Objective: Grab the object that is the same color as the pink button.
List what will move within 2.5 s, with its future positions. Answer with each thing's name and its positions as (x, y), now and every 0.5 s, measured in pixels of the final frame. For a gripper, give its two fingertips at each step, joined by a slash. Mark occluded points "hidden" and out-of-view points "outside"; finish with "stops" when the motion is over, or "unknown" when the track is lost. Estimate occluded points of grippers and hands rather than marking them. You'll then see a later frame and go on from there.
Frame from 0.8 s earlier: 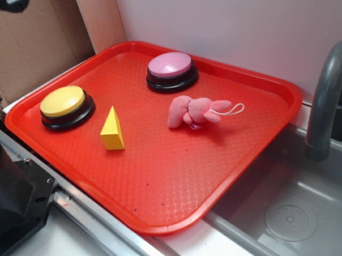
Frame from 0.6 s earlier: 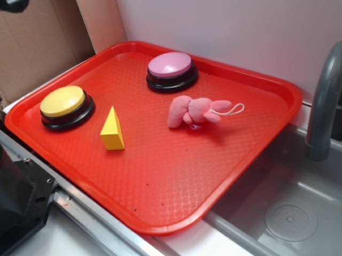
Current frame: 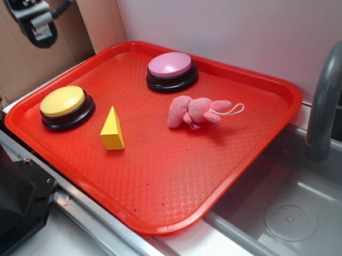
pink plush bunny: (195, 111) (195, 111) (195, 111) (203, 108) (207, 105) (173, 69)
robot's right gripper: (35, 26)/(50, 43) (116, 56)/(113, 86) (173, 88)/(170, 118) (206, 102)/(204, 130) (206, 107)/(207, 129) (155, 73)/(169, 83)

